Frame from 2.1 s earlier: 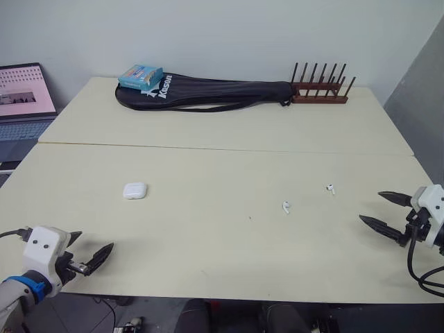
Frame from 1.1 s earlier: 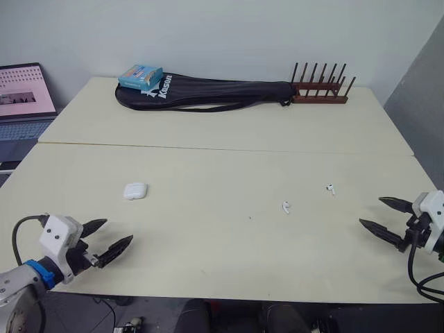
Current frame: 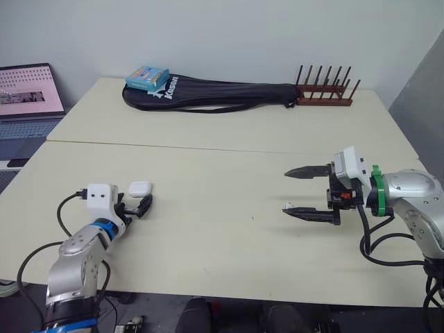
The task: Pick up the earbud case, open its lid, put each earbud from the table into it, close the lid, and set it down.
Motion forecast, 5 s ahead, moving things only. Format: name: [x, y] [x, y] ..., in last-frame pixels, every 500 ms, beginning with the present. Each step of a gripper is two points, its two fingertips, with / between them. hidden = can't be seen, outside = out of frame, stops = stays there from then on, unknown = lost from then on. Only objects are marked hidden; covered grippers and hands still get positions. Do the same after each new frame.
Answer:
white earbud case: [139, 189] [139, 189] [193, 209] [246, 213] [249, 213] [251, 213] [252, 211] [251, 209] [250, 210] [251, 211] [254, 212]
left gripper: [123, 193]/[151, 194] [125, 189]/[150, 189] [182, 202]/[202, 216] [243, 198]/[253, 227] [247, 199]/[254, 228] [250, 198]/[256, 228] [250, 196]/[258, 226] [248, 195]/[257, 224] [248, 195]/[256, 224] [249, 196]/[256, 226] [249, 197]/[254, 228]
right gripper: [284, 174]/[282, 210] [280, 173]/[280, 210] [284, 187]/[278, 219] [260, 214]/[250, 232] [254, 214]/[245, 226] [250, 212]/[242, 222] [252, 215]/[246, 225] [253, 217]/[249, 226] [254, 216]/[250, 225] [254, 213]/[249, 225] [256, 211]/[251, 225]

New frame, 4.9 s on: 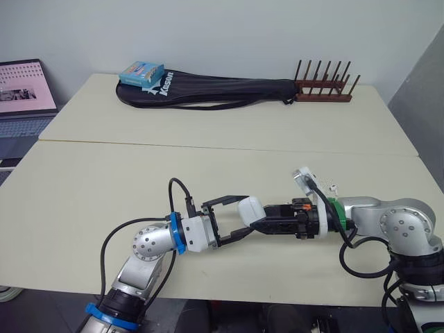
white earbud case: [252, 212] [261, 216] [271, 221] [277, 224] [271, 225] [270, 225] [268, 224] [266, 224] [265, 224] [262, 221] [262, 221]
left gripper: [250, 196]/[255, 228] [244, 197]/[251, 229] [239, 198]/[246, 230] [239, 200]/[247, 231] [262, 204]/[267, 237] [262, 207]/[267, 236] [262, 209]/[266, 235] [262, 212]/[266, 234] [260, 216]/[266, 232] [258, 218]/[266, 230] [259, 221]/[267, 231]
right gripper: [255, 211]/[249, 225] [264, 213]/[260, 227] [273, 216]/[270, 230] [280, 218]/[278, 232] [273, 217]/[272, 232] [272, 217]/[271, 232] [270, 217]/[269, 232] [268, 216]/[268, 232] [268, 215]/[270, 233] [273, 206]/[277, 237] [273, 196]/[276, 233]

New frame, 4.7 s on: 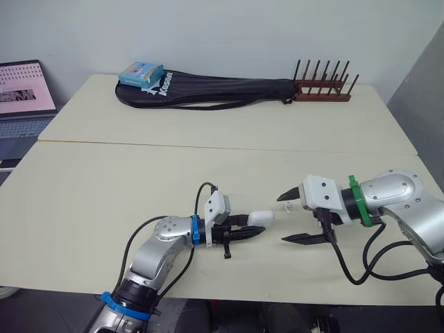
white earbud case: [261, 219] [263, 222] [264, 225] [233, 197] [212, 186] [209, 186] [210, 187] [210, 190] [212, 195] [213, 197] [215, 198]
white earbud: [288, 207] [289, 207] [289, 207] [289, 207] [288, 207] [288, 207] [289, 207] [292, 209] [326, 236] [344, 255] [348, 259]
left gripper: [258, 219]/[266, 228] [259, 222]/[267, 233] [260, 225]/[268, 237] [230, 202]/[239, 208] [209, 190]/[220, 195] [207, 190]/[217, 195] [207, 192]/[218, 196] [207, 194]/[218, 199] [210, 200]/[220, 205] [211, 202]/[221, 207] [213, 203]/[223, 209]
right gripper: [276, 200]/[281, 239] [271, 193]/[273, 229] [266, 185]/[266, 220] [339, 198]/[326, 228] [377, 218]/[356, 242] [330, 209]/[308, 227] [297, 199]/[275, 209] [292, 203]/[283, 207] [320, 232]/[321, 240] [336, 253]/[340, 262] [340, 253]/[344, 266]

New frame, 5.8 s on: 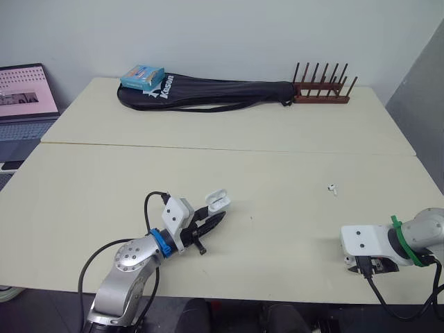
white earbud case: [218, 201] [217, 202] [221, 197] [232, 184] [236, 176] [236, 174] [235, 172] [236, 173] [224, 176] [223, 178] [228, 180]
white earbud: [349, 260] hidden [305, 219] [265, 184] [238, 164] [237, 170] [235, 176] [233, 177] [221, 180] [221, 182] [225, 184]
left gripper: [216, 206]/[226, 212] [215, 207]/[225, 212] [219, 202]/[230, 207] [229, 188]/[241, 193] [234, 180]/[247, 185] [234, 179]/[246, 184] [233, 178]/[245, 183] [233, 178]/[245, 183] [221, 180]/[233, 184] [221, 183]/[232, 187] [225, 184]/[237, 188]
right gripper: [345, 248]/[348, 269] [343, 254]/[344, 266] [317, 231]/[317, 239] [264, 178]/[261, 185] [239, 157]/[233, 164] [237, 162]/[230, 169] [235, 168]/[227, 175] [276, 167]/[261, 182] [382, 205]/[361, 220] [412, 230]/[383, 244] [351, 183]/[325, 191]

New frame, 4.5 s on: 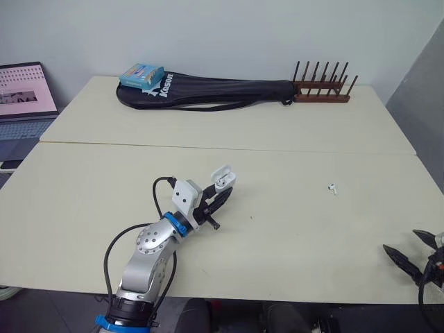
white earbud case: [223, 178] [228, 180] [228, 181] [228, 184] [228, 188] [228, 193] [230, 196] [231, 196] [233, 192] [235, 187] [237, 182]
white earbud: [221, 182] [225, 184] [225, 186] [225, 189] [225, 193] [225, 198] [227, 200] [228, 201] [230, 197] [233, 191] [235, 186]
white earbud: [332, 189] [336, 189] [337, 194] [341, 207] [352, 233] [363, 259] [364, 263] [363, 262] [327, 237] [283, 206] [238, 175]
left gripper: [221, 183]/[232, 187] [225, 184]/[237, 188] [225, 186]/[237, 190] [225, 189]/[237, 193] [225, 193]/[237, 197] [225, 198]/[237, 202] [227, 200]/[239, 204] [228, 201]/[240, 205] [230, 197]/[242, 201] [233, 191]/[245, 196] [235, 186]/[248, 191]
right gripper: [412, 230]/[383, 244] [351, 183]/[325, 191] [341, 190]/[328, 196] [337, 202]/[334, 210] [342, 222]/[346, 238] [347, 242]/[358, 266] [355, 244]/[362, 272] [358, 254]/[359, 269] [324, 231]/[322, 242] [280, 199]/[277, 209] [237, 168]/[232, 177]

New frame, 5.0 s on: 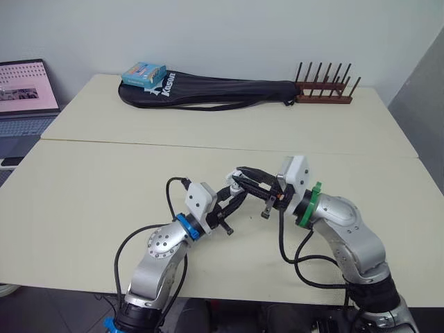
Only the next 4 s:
white earbud case: [237, 182] [238, 181] [237, 180] [252, 193] [276, 218] [279, 223] [274, 219] [269, 214] [266, 212]
white earbud: [235, 186] [236, 185] [234, 185] [248, 196] [267, 216] hidden hidden hidden hidden
white earbud: [238, 175] [243, 177] [242, 179] [258, 193] [280, 216] hidden hidden hidden hidden
left gripper: [235, 186]/[248, 191] [236, 185]/[249, 190] [234, 185]/[247, 190] [249, 197]/[260, 204] [272, 219]/[281, 231] [268, 221]/[277, 235] [247, 218]/[257, 234] [226, 215]/[237, 232] [214, 213]/[225, 232]
right gripper: [237, 168]/[232, 177] [244, 168]/[239, 176] [252, 164]/[238, 186] [281, 166]/[270, 184] [296, 187]/[294, 194] [286, 207]/[285, 213] [294, 202]/[293, 216] [302, 197]/[300, 218] [307, 194]/[305, 220]

